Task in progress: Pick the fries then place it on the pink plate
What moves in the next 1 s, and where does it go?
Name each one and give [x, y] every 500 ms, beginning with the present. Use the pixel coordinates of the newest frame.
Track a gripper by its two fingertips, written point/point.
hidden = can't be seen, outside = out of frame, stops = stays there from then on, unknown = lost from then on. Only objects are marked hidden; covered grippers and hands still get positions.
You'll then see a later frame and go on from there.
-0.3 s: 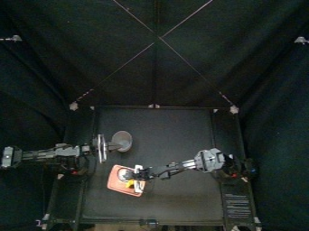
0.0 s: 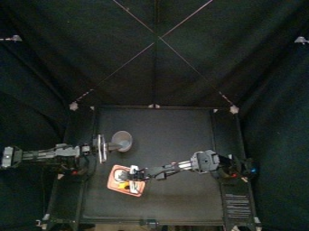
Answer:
right gripper: [125, 188]/[123, 180] [128, 187]/[127, 178] [138, 180]/[140, 171]

